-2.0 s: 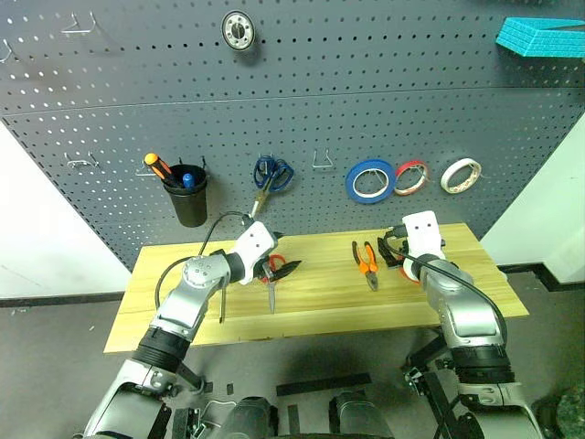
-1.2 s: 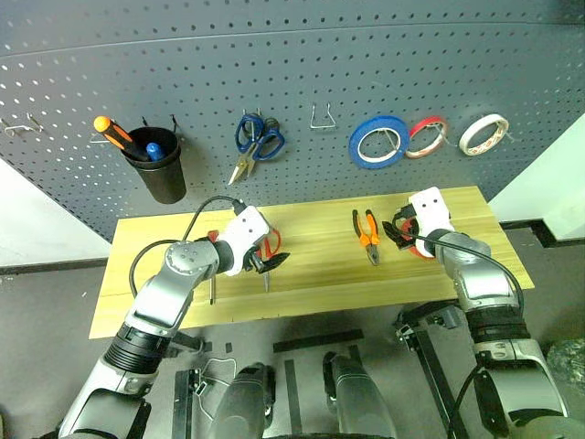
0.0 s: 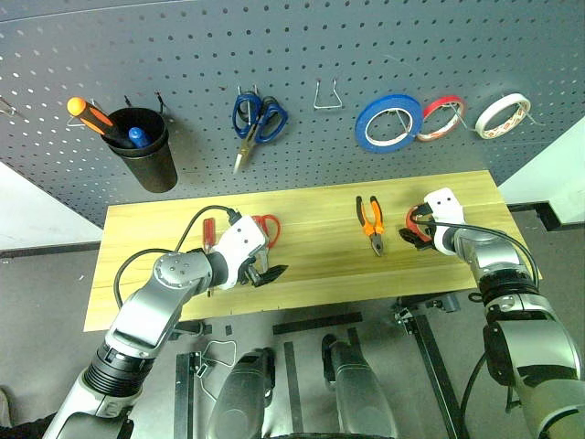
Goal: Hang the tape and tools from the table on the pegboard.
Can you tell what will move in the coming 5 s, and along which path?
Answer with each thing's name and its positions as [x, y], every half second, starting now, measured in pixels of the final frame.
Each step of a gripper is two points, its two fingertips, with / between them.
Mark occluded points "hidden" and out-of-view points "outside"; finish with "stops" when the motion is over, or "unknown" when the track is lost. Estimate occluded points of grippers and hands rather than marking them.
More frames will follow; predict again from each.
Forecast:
wide red tape roll: [429, 223] [431, 219] [431, 218] [430, 219] [429, 221] [451, 210] [487, 188] [497, 169] [503, 131] [470, 131] [479, 135]
left gripper: [259, 241]/[289, 265] [258, 243]/[288, 268] [255, 241]/[285, 267] [254, 236]/[283, 262] [255, 230]/[282, 257] [264, 213]/[288, 242] [281, 195]/[304, 228] [287, 187]/[310, 220] [286, 182]/[311, 215] [287, 176]/[314, 209] [287, 175]/[314, 208]
right gripper: [399, 230]/[420, 207] [401, 233]/[421, 209] [397, 236]/[419, 210] [401, 234]/[417, 214] [407, 231]/[415, 218] [431, 222]/[438, 215] [456, 203]/[468, 196] [462, 187]/[477, 180] [464, 155]/[481, 146] [436, 153]/[452, 145] [444, 155]/[461, 147]

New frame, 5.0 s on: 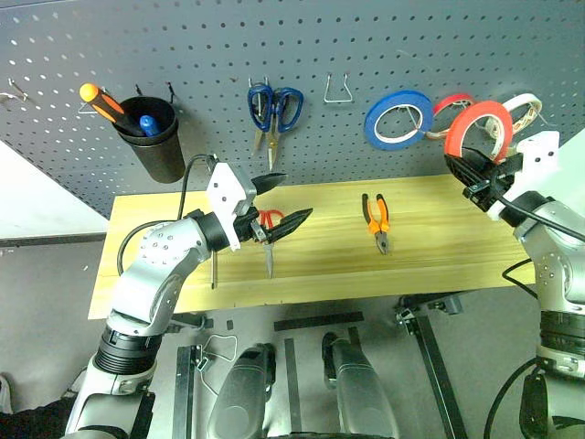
wide red tape roll: [479, 135] [471, 131] [456, 118] [455, 119] [453, 119] [452, 118] [452, 115] [457, 108] [462, 104] [468, 104] [469, 103]
orange and black pliers: [377, 222] [377, 222] [377, 222] [378, 222] [377, 222] [376, 222] [375, 219] [376, 215] [378, 213] [381, 213] [383, 211]
left gripper: [287, 175]/[314, 208] [287, 175]/[314, 208] [295, 158]/[323, 197] [291, 161]/[320, 197] [282, 177]/[309, 211] [272, 198]/[298, 229] [269, 209]/[294, 239] [270, 212]/[297, 243] stops
right gripper: [444, 155]/[461, 147] [438, 149]/[453, 143] [421, 136]/[435, 131] [411, 155]/[447, 146] [393, 175]/[431, 165] [371, 188]/[405, 179] [361, 201]/[391, 191] [362, 207]/[387, 197] [367, 207]/[383, 200] [369, 213]/[381, 207] [375, 215]/[382, 210]

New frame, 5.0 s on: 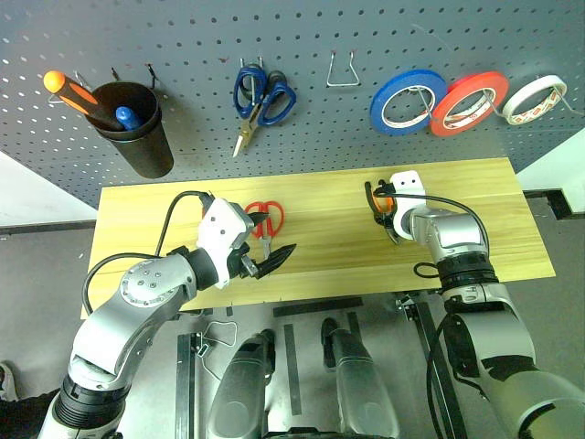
wide red tape roll: [469, 103] [471, 103] [471, 103] [461, 114] [460, 117] [451, 118] stops
orange and black pliers: [383, 211] [374, 199] [367, 200] [357, 116] [336, 57] [359, 26] [341, 35] [332, 38] [332, 60] [338, 73] [340, 72]
left gripper: [270, 214]/[296, 244] [269, 206]/[297, 235] [271, 188]/[298, 219] [262, 163]/[293, 193] [263, 157]/[296, 187] [263, 158]/[296, 187] [255, 141]/[294, 170] [251, 137]/[291, 165] stops
right gripper: [375, 215]/[382, 210] [367, 208]/[376, 203] [357, 213]/[368, 205] [343, 144]/[362, 132] [319, 80]/[342, 70] [337, 38]/[364, 34] [321, 47]/[346, 42] [312, 50]/[336, 46] [310, 71]/[339, 63] [308, 79]/[355, 62] [327, 91]/[373, 67]

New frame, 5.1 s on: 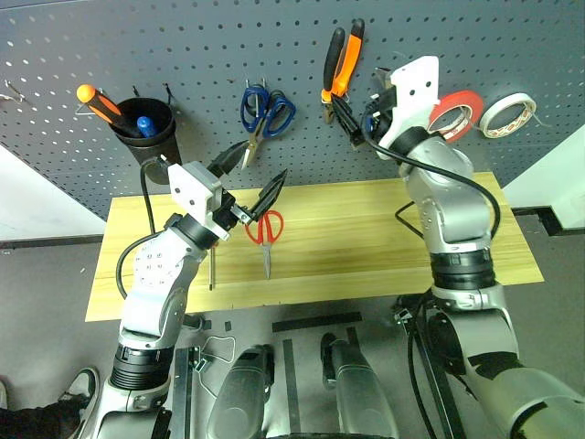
red-handled scissors: [265, 238] [265, 238] [265, 239] [265, 239] [265, 239] [265, 239] [265, 239] [265, 239] [265, 239] [269, 241] [301, 226]
left gripper: [249, 141]/[287, 168] [238, 172]/[277, 189] [223, 212]/[263, 214] [228, 234]/[265, 232] [244, 246]/[277, 246] [248, 248]/[279, 248] [250, 247]/[277, 247] [256, 247]/[273, 247] [262, 246]/[269, 246] [265, 249]/[271, 249] [295, 233]/[303, 236]
right gripper: [331, 93]/[377, 69] [333, 154]/[371, 122] [326, 221]/[353, 184] [321, 249]/[344, 208] [318, 253]/[341, 210] [318, 255]/[341, 213] stops

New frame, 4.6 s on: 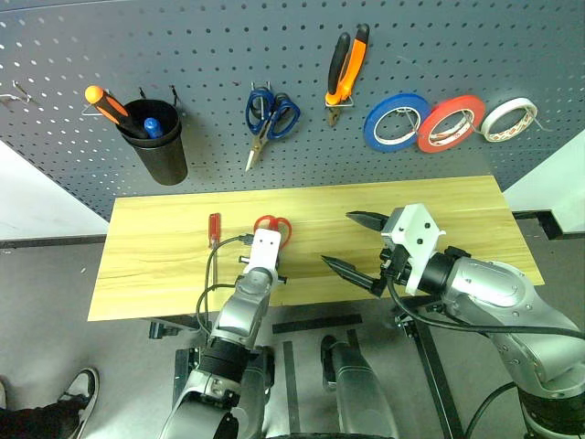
red-handled scissors: [271, 244] [308, 221] [325, 205] [299, 166] [268, 150] [252, 145] [261, 143] [269, 140] [268, 134] [267, 129] [266, 129]
left gripper: [267, 252]/[273, 252] [302, 229]/[310, 232] [310, 211]/[322, 218] [280, 174]/[297, 183] [251, 159]/[269, 167] [236, 153]/[255, 160] [244, 152]/[262, 159] [250, 154]/[269, 162] [241, 161]/[266, 171] [232, 169]/[262, 180] [205, 204]/[238, 209]
right gripper: [322, 255]/[346, 214] [322, 256]/[346, 214] [322, 256]/[346, 214] [322, 255]/[346, 214] [322, 252]/[347, 210] [321, 237]/[350, 193] [319, 223]/[351, 174] [319, 225]/[350, 176] [318, 221]/[351, 173] [318, 218]/[351, 169] [318, 223]/[349, 173]

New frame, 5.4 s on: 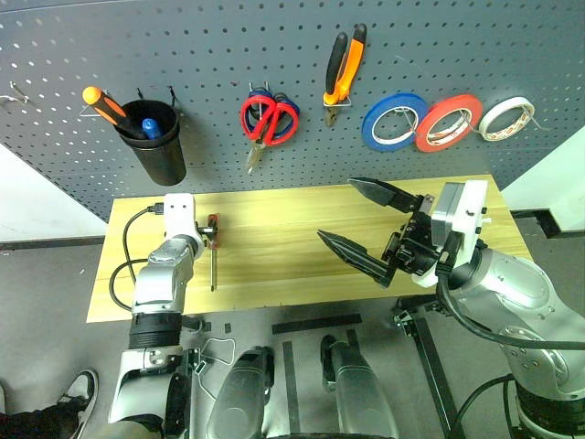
red-handled screwdriver: [214, 250] [214, 250] [219, 247] [231, 240] [253, 227] [244, 171] [212, 81] [161, 24] [141, 45] [140, 68] [154, 121]
left gripper: [178, 223]/[213, 220] [192, 236]/[217, 234] [207, 240]/[223, 240] [227, 234]/[235, 235] [250, 222]/[261, 227] [237, 160]/[254, 168] [201, 67]/[226, 77] [146, 9]/[176, 19] [126, 33]/[155, 41] [114, 43]/[153, 53] [84, 40]/[167, 59]
right gripper: [317, 230]/[347, 179] [317, 231]/[348, 180] [317, 232]/[348, 182] [318, 232]/[348, 183] [319, 234]/[347, 183] [335, 215]/[363, 164] [335, 216]/[361, 164] [333, 220]/[358, 167] [334, 225]/[358, 172] stops

